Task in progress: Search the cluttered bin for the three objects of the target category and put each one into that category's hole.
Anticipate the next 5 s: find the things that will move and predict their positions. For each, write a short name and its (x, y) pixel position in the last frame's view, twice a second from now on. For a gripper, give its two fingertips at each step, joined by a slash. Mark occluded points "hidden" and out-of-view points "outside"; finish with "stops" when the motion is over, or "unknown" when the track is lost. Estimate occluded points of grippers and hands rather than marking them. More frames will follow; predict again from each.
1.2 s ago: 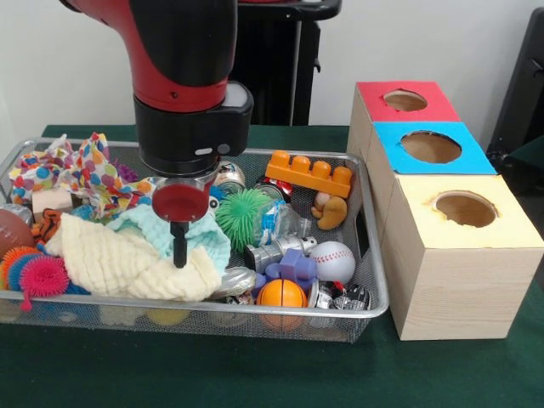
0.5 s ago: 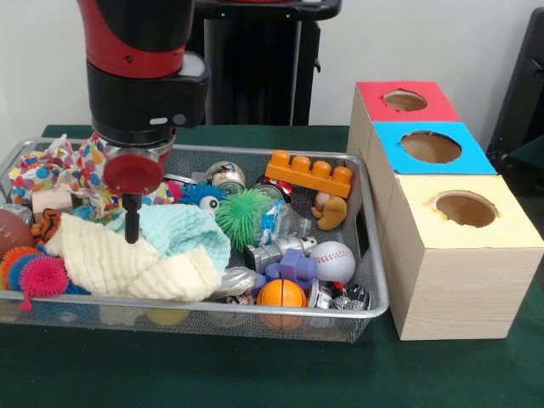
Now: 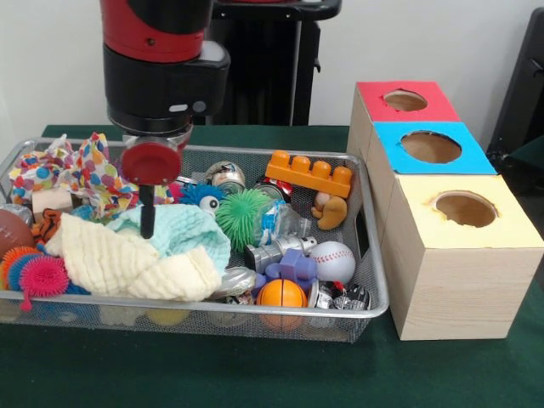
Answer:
gripper: (140, 226)/(139, 201) (171, 223)/(166, 199) (191, 224)/(184, 200) (202, 225)/(194, 201) (230, 223)/(220, 200) (235, 222)/(226, 198) (238, 221)/(229, 198) (244, 213)/(237, 190) (239, 210)/(234, 188) (250, 203)/(247, 183) (270, 191)/(266, 171)

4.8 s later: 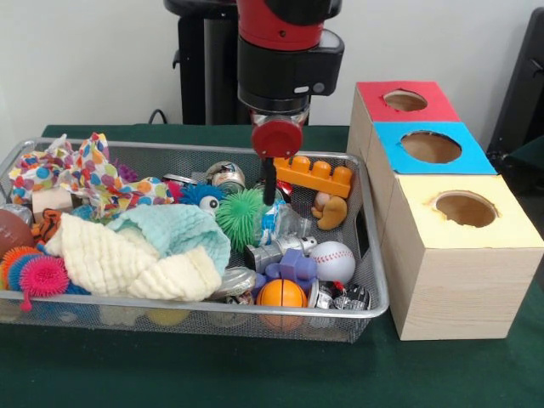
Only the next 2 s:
gripper: (262, 195)/(258, 175) (275, 185)/(272, 166) (273, 190)/(272, 173) (260, 189)/(260, 173) (280, 175)/(279, 159)

